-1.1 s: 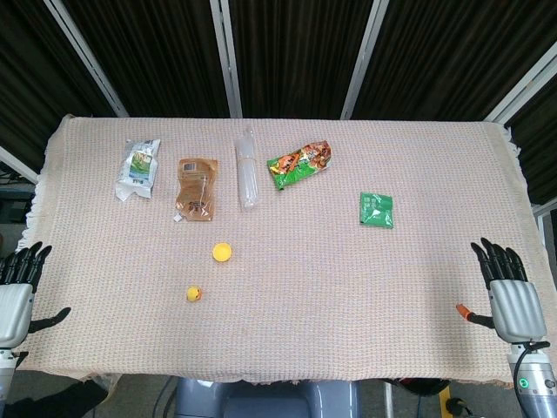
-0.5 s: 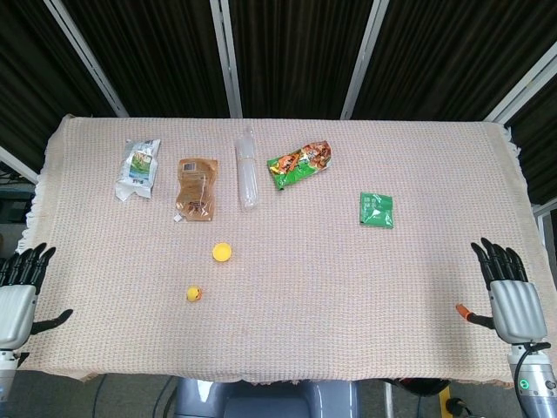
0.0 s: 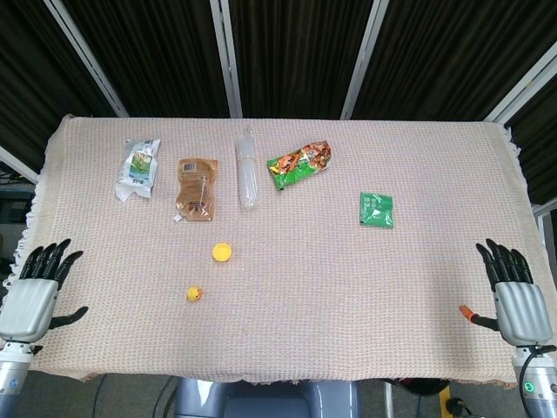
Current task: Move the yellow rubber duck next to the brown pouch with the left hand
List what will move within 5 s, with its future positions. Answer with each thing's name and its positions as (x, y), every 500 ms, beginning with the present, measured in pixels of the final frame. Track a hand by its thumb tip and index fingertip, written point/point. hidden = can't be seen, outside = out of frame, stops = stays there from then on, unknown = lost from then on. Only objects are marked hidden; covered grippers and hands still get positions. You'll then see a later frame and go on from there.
yellow rubber duck: (194, 293) (194, 293) (194, 293) (194, 293) (197, 289) (206, 262) (217, 254) (221, 253) stops
left robot hand: (87, 308)/(82, 253) (138, 302)/(143, 265) (175, 303)/(182, 272) (192, 302)/(195, 281) (195, 298)/(198, 280) (205, 270)/(208, 252) (215, 263)/(218, 245) (218, 261)/(223, 241) (216, 259)/(223, 233) (202, 262)/(209, 225) (133, 283)/(134, 222)

